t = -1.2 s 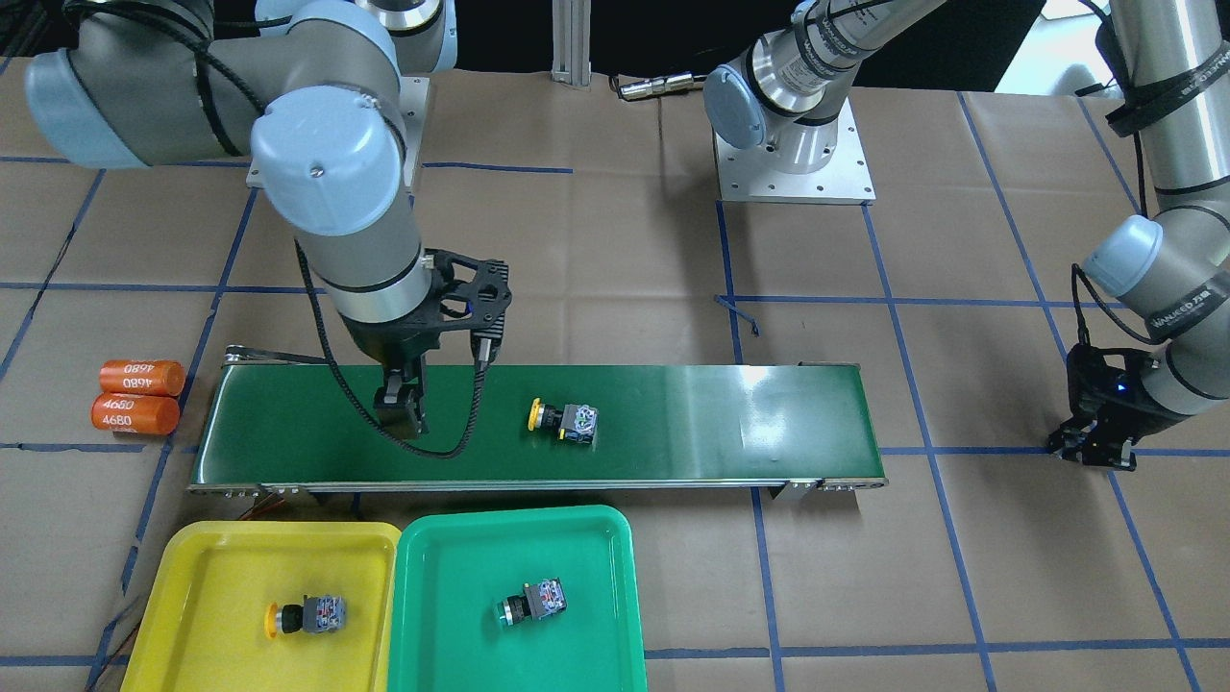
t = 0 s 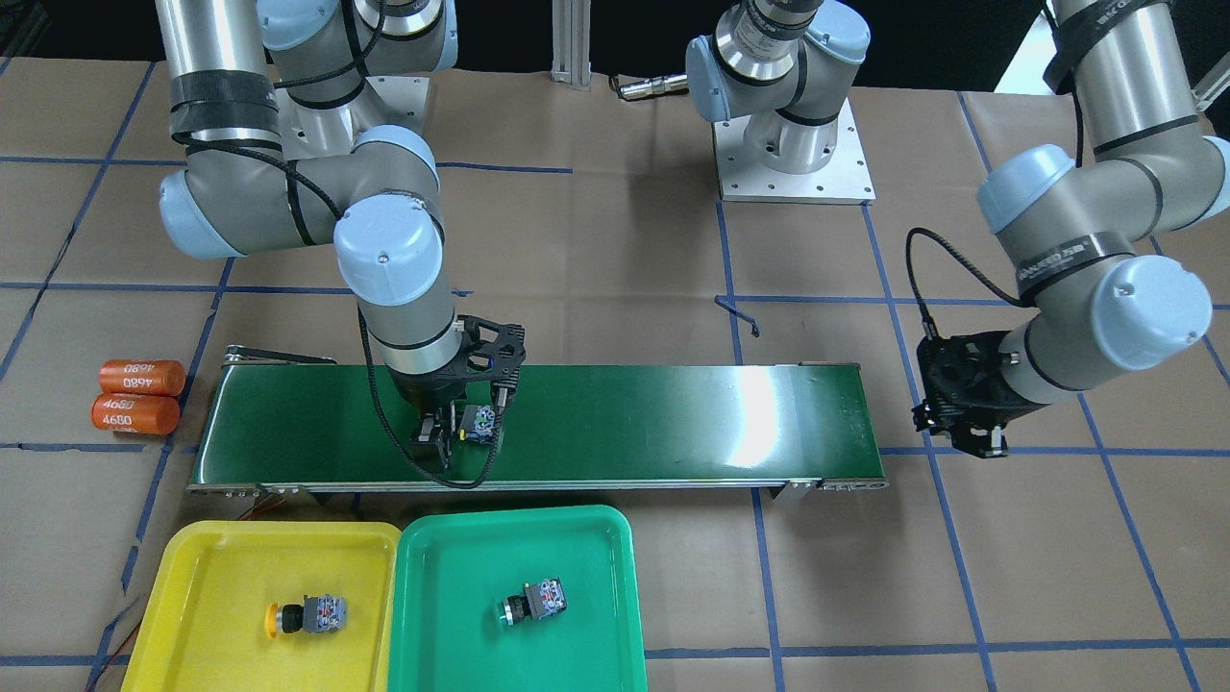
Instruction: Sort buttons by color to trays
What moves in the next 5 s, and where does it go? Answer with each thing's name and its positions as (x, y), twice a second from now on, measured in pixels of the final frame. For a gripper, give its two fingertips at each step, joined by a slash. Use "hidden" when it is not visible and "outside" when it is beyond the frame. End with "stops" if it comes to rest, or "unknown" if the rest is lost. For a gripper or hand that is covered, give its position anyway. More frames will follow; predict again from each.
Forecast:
yellow-capped push button: (461, 423) (414, 428) (367, 433) (330, 465) (317, 556) (305, 646) (300, 680) stops
green-capped push button: hidden hidden hidden (749, 411) (711, 411) (673, 411) (632, 411) (591, 411) (553, 410) (516, 410) (475, 412)
robot's left gripper: (937, 430)/(931, 405) (835, 422)/(829, 397) (797, 427)/(787, 381) (836, 386)/(788, 323) (873, 316)/(794, 276) (883, 291)/(794, 273) (877, 280)/(788, 275) (880, 274)/(790, 269) stops
robot's right gripper: (462, 398)/(449, 462) (431, 406)/(419, 455) (389, 418)/(381, 447) (334, 455)/(328, 486) (273, 582)/(272, 619) (286, 652)/outside (273, 576)/(267, 668) (341, 420)/(330, 504) (438, 348)/(424, 422) (493, 360)/(489, 429) (463, 369)/(463, 435)

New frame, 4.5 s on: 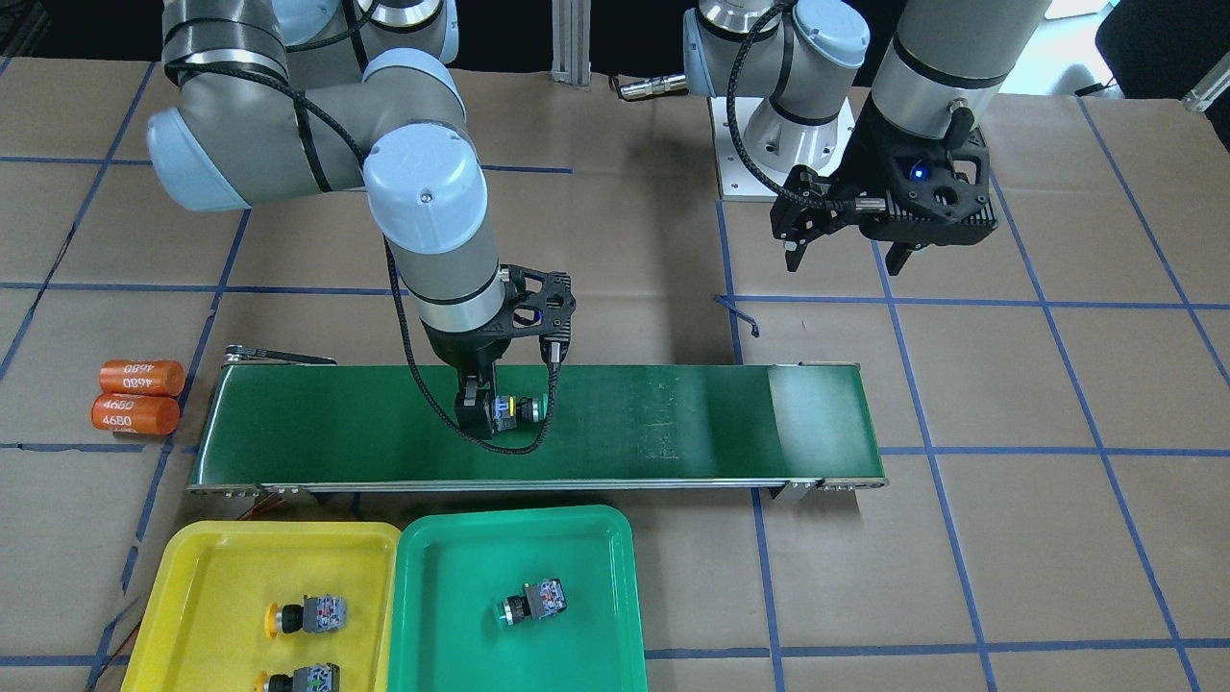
green-capped push button: (513, 409) (472, 412) (430, 419) (386, 435) (342, 451) (408, 531) (478, 612) (529, 671) stops
robot's right gripper: (492, 360)/(489, 429) (460, 370)/(459, 436) (425, 392)/(422, 436) (375, 413)/(373, 437) (337, 440)/(333, 466) (383, 572)/(380, 602) (488, 645)/(487, 677) (512, 601)/(507, 676) (462, 469)/(438, 558) (428, 309)/(359, 375) (346, 247)/(246, 268)

